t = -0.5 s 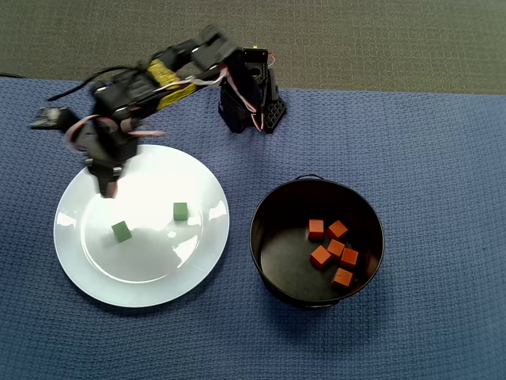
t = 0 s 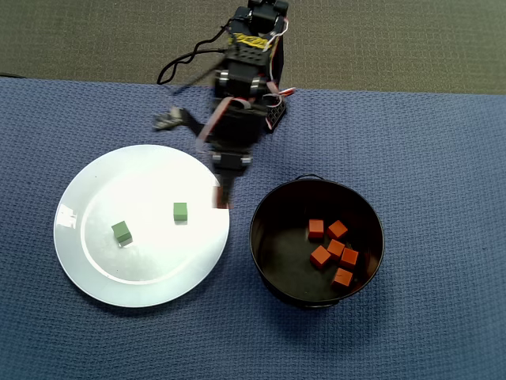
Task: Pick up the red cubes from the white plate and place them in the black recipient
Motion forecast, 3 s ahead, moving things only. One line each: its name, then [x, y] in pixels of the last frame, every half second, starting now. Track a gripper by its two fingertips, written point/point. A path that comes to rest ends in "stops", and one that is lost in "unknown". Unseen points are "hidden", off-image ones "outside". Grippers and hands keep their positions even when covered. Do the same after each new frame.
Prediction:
red cube: [221, 197] [246, 219] [271, 240] [296, 262] stops
gripper: [217, 198]/[217, 200] [269, 196]/[270, 197] [270, 197]/[284, 215] [174, 173]/[173, 173] [187, 176]/[187, 176] [223, 178]/[223, 178] [238, 182]/[238, 182]

